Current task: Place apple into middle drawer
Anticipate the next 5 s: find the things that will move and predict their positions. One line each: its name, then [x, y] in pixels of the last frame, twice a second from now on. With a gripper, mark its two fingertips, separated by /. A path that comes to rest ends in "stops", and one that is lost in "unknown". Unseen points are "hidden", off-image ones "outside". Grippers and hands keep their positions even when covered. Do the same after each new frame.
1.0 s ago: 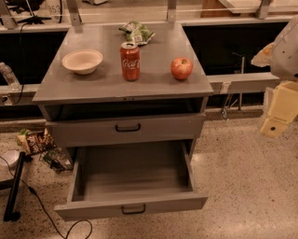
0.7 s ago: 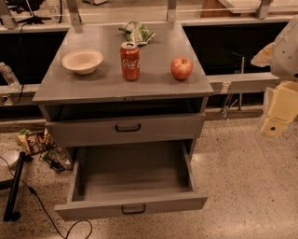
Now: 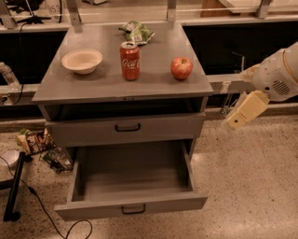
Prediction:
red apple: [182, 68] [182, 68] [182, 68] [182, 68] [182, 68] [182, 68] [182, 67] [182, 67] [183, 66] [187, 71] [193, 85]
robot gripper with yellow fingers: [224, 128]/[239, 76] [213, 117]/[232, 70] [202, 106]/[225, 64] [194, 94]/[221, 58] [186, 85]/[214, 55] [180, 79]/[206, 53] [177, 76]/[196, 55] [173, 72]/[185, 58] [173, 72]/[183, 59] [176, 79]/[187, 62] [183, 96]/[193, 75]

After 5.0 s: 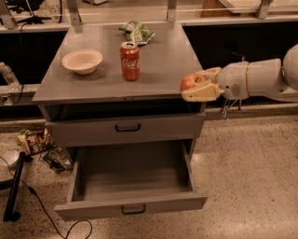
red apple: [193, 85] [182, 116] [171, 134] [166, 150] [159, 162] [152, 170] [148, 173] [147, 176] [149, 177] stops
robot gripper with yellow fingers: [183, 96]/[193, 75] [172, 127]/[181, 105] [161, 145]/[170, 124] [157, 159]/[166, 140] [150, 171]/[159, 153] [144, 179]/[153, 161] [141, 182]/[148, 163] [141, 185]/[148, 166] [141, 188]/[149, 165] [146, 190]/[159, 160] [154, 183]/[169, 159]

